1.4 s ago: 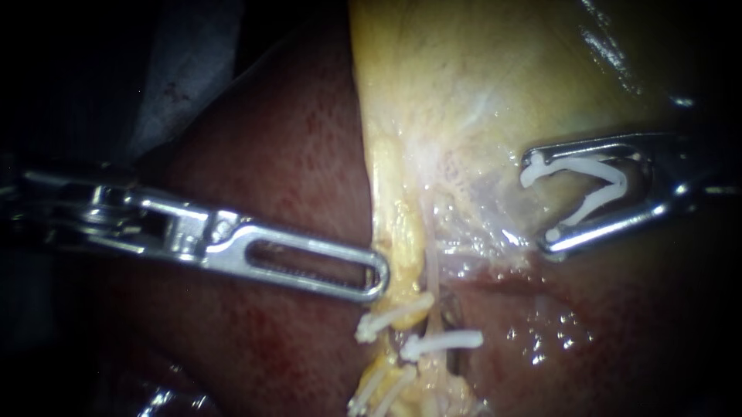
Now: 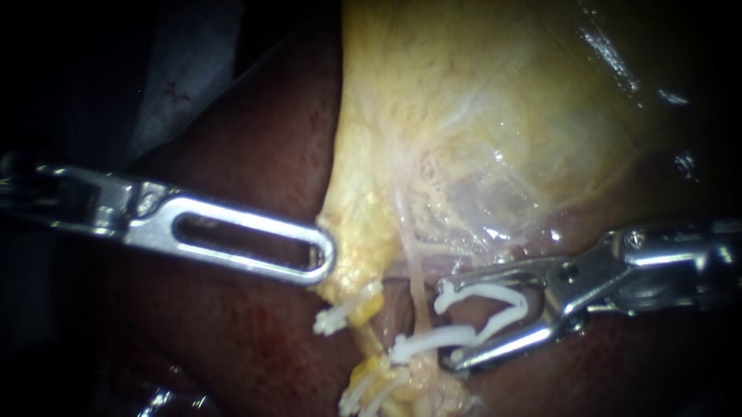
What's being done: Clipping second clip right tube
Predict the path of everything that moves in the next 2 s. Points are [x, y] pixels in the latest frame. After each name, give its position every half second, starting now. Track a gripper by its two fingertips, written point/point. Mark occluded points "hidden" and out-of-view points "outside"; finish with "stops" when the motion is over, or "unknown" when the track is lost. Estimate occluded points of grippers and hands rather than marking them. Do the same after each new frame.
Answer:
white polymer clip: [486, 315] [464, 312] [441, 309] [429, 308] [425, 307]
right gripper: [441, 285]/[443, 365] [419, 283]/[421, 361] [398, 282]/[398, 356] [388, 292]/[387, 342] [387, 302]/[385, 329]

